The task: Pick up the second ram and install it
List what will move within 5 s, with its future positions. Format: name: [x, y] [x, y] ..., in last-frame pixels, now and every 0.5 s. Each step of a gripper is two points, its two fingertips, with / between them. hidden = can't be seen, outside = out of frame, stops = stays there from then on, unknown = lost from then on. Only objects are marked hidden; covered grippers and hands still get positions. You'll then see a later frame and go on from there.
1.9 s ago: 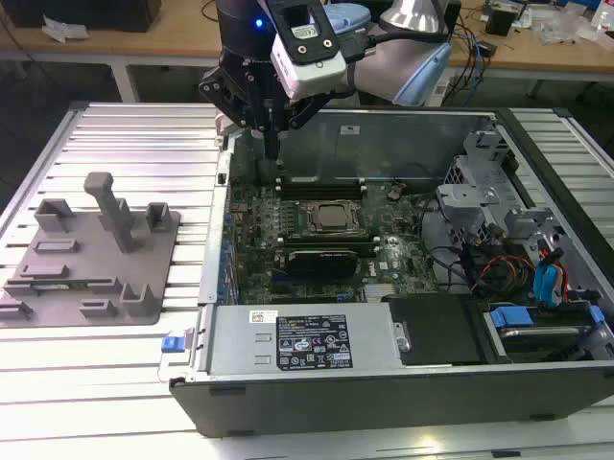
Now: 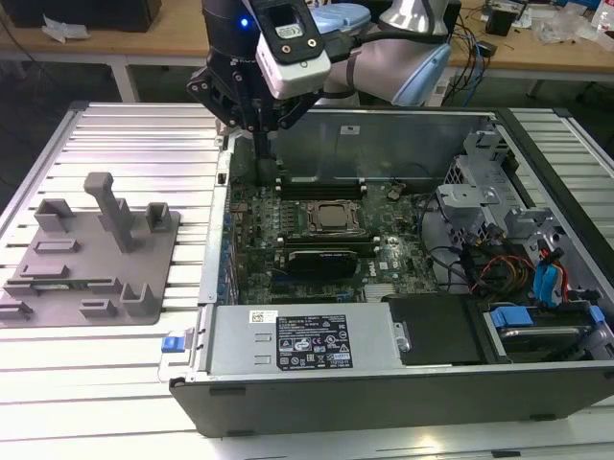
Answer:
gripper: [263, 171]/[263, 171] [261, 171]/[261, 171] [256, 171]/[256, 171] [249, 171]/[249, 171] [244, 171]/[244, 171] [239, 171]/[239, 171] [230, 171]/[230, 171] [220, 171]/[220, 171] [211, 171]/[211, 171] [203, 171]/[203, 171] [197, 171]/[197, 171]

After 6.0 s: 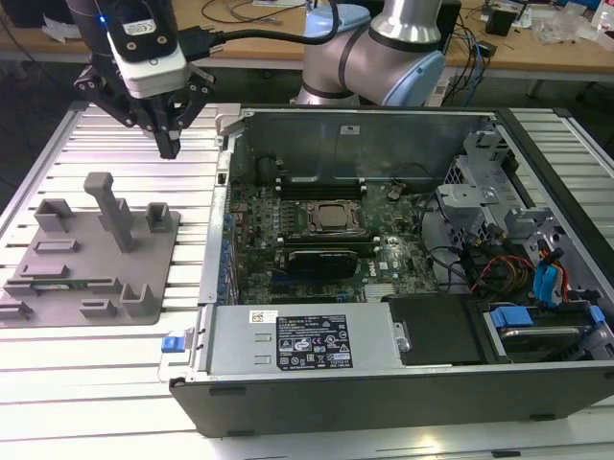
gripper: [179, 171]/[179, 171] [171, 171]/[171, 171] [163, 172]/[163, 172] [156, 172]/[156, 172] [141, 174]/[141, 174] [127, 177]/[127, 177] [118, 179]/[118, 179] [109, 180]/[109, 180] [98, 181]/[98, 181] [91, 181]/[91, 181] [83, 182]/[83, 182]

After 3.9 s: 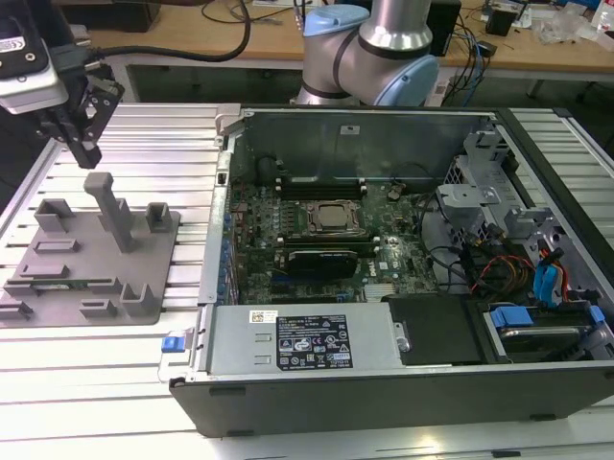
gripper: [99, 181]/[99, 181] [93, 181]/[93, 181] [85, 182]/[85, 182] [78, 182]/[78, 182] [66, 185]/[66, 185] [57, 191]/[57, 191] [47, 196]/[47, 196] [43, 200]/[43, 200] [39, 205]/[39, 205] [39, 212]/[39, 212] [36, 217]/[36, 217]

